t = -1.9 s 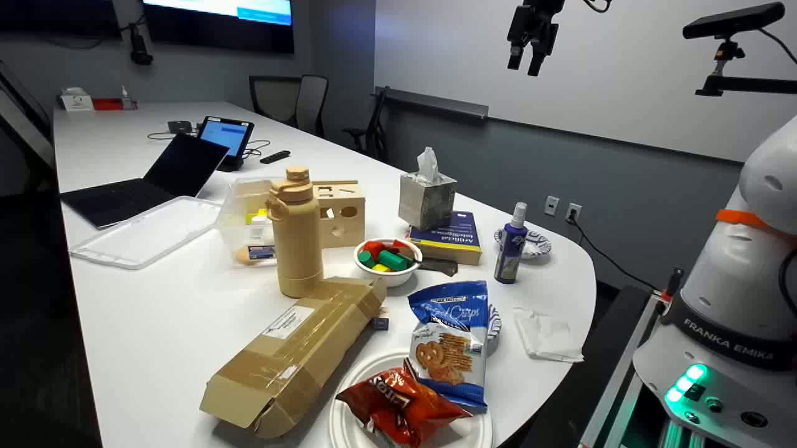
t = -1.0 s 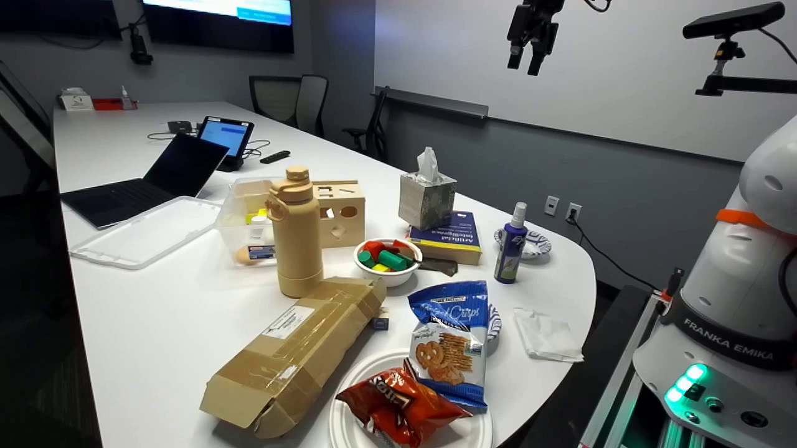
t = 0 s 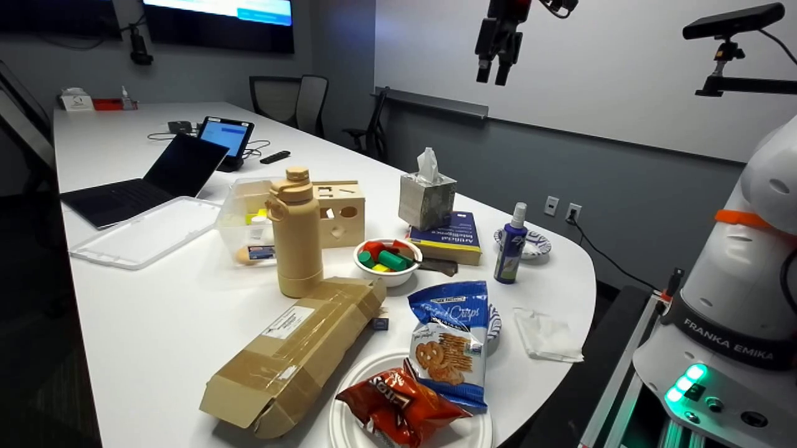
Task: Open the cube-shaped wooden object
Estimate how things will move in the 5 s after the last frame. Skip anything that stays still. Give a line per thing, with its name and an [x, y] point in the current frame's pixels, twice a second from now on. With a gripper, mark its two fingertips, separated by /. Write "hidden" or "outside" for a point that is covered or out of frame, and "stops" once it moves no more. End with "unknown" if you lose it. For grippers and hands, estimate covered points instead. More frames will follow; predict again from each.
gripper: [500, 84]/[484, 82] [421, 116]/[404, 122] [392, 160]/[374, 169] [374, 158]/[354, 166] [368, 173]/[347, 181] [367, 182]/[343, 189] [370, 189]/[344, 196] [371, 188]/[344, 195] [377, 185]/[350, 193] [382, 183]/[355, 191] [387, 181]/[361, 191]

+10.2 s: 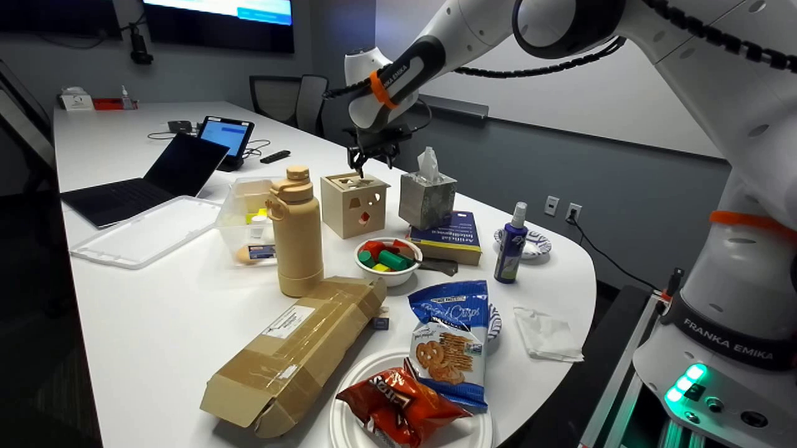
gripper: [389, 167]/[363, 176] [377, 172]/[350, 181] [374, 172]/[347, 181] [375, 173]/[348, 183] [374, 171]/[347, 180] [373, 171]/[347, 180] [374, 173]/[347, 182] [379, 171]/[353, 180] [383, 170]/[358, 180] [388, 168]/[363, 178] [390, 167]/[365, 177]

